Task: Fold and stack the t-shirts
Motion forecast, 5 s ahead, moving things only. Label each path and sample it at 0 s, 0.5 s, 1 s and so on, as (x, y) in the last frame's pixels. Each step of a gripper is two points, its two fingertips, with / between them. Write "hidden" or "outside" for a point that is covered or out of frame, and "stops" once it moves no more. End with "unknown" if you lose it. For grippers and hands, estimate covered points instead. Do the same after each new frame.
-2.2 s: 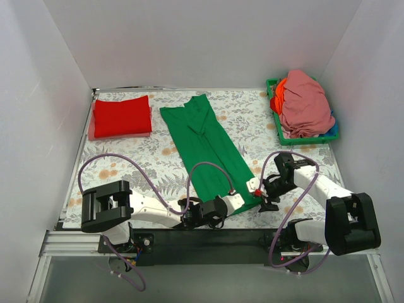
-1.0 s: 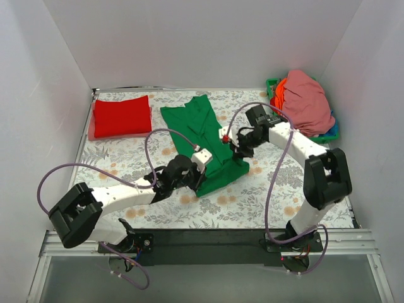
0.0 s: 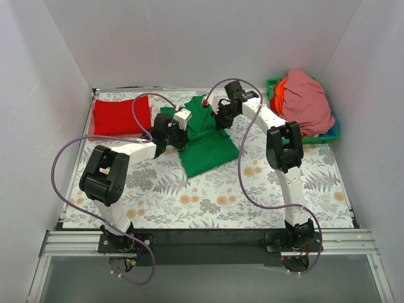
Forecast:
green t-shirt: (202, 137) (201, 136) (201, 137) (202, 140) (209, 154) (209, 154) (209, 154) (209, 154) (209, 154) (208, 152) (209, 159)
robot's left gripper: (187, 140)/(189, 140) (169, 115)/(185, 120) (179, 167)/(190, 165) (188, 176)/(190, 176) (182, 193)/(188, 190) (171, 159)/(188, 161) (173, 161)/(188, 177) (183, 176)/(191, 198) (187, 179)/(192, 199) (188, 183)/(189, 188) (192, 192)/(192, 194)
robot's right gripper: (217, 128)/(217, 128) (221, 121)/(229, 111) (235, 153)/(241, 149) (237, 164)/(237, 164) (244, 184)/(246, 183) (250, 172)/(253, 167) (247, 170)/(248, 149) (239, 190)/(237, 169) (237, 192)/(234, 173) (235, 186)/(234, 178) (234, 191)/(234, 191)

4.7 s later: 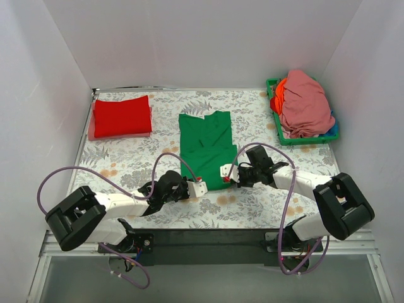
green t-shirt: (207, 151) (210, 163) (211, 154) (212, 145) (212, 142) (210, 140) (206, 136) stops
robot's left gripper: (188, 184)/(189, 187) (193, 193)/(193, 196) (193, 160)/(193, 162) (191, 131)/(192, 133) (186, 131)/(188, 132) (183, 129)/(185, 130) (159, 106)/(176, 108) (171, 140)/(187, 135) (176, 139)/(186, 134) (179, 136)/(182, 135) (180, 135)/(181, 134)
robot's right gripper: (234, 182)/(234, 181) (235, 192)/(235, 192) (239, 148)/(239, 148) (231, 120)/(231, 120) (227, 121)/(227, 121) (223, 119)/(223, 119) (221, 112)/(234, 104) (237, 130)/(248, 117) (245, 147)/(256, 134) stops

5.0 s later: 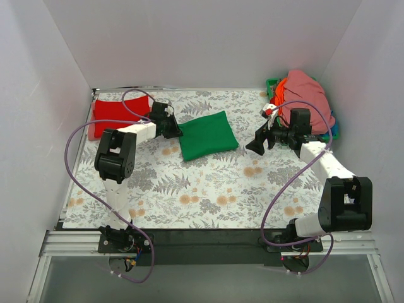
green t-shirt: (206, 136) (192, 134) (172, 128) (159, 123) (150, 117) (147, 113) (143, 107) (140, 103) (136, 105) (131, 107) (128, 109)
robot's left gripper: (181, 135)/(182, 135) (166, 126)/(168, 126) (152, 114)/(154, 114) (143, 106)/(144, 106) (140, 95)/(142, 95) (138, 90)/(140, 90) (134, 83)/(136, 83) (131, 77)/(133, 77) (122, 82)/(124, 82) (115, 87)/(117, 87) (108, 88)/(110, 88)

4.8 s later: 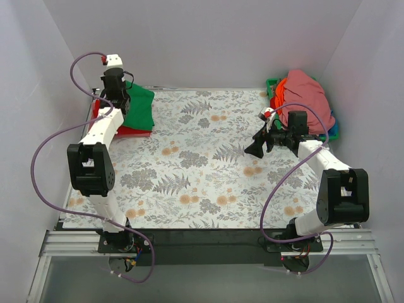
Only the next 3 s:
robot's left gripper: (110, 87)/(112, 87) (103, 97)/(104, 97) (85, 107)/(102, 98) (97, 97)/(115, 87) (128, 133)/(144, 127) (132, 137)/(150, 133) unknown
robot's right gripper: (244, 150)/(252, 137) (244, 152)/(252, 141) (244, 154)/(251, 142) (248, 153)/(256, 140) (282, 127)/(304, 119) (296, 128)/(321, 126) unknown

